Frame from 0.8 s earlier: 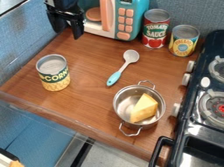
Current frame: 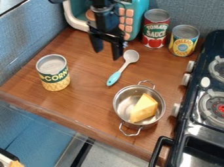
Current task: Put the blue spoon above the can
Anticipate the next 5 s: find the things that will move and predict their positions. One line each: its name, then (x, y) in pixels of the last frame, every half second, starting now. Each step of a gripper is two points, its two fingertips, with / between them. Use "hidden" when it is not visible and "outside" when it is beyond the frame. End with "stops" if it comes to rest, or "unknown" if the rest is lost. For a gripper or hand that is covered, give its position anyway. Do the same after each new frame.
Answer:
white spoon with blue handle: (124, 66) (124, 66) (124, 66) (126, 68) (113, 55) (95, 39) (78, 30) (64, 33) (69, 40) (74, 47) (77, 51)
black robot gripper: (97, 53)/(115, 60) (107, 68)/(125, 77) (107, 78)/(121, 86) (108, 83)/(116, 87) (95, 71)/(102, 74) (78, 56)/(85, 59) (61, 47)/(68, 50) (48, 48)/(57, 51) (51, 46)/(63, 50) (53, 43)/(69, 49) (55, 42)/(73, 48)

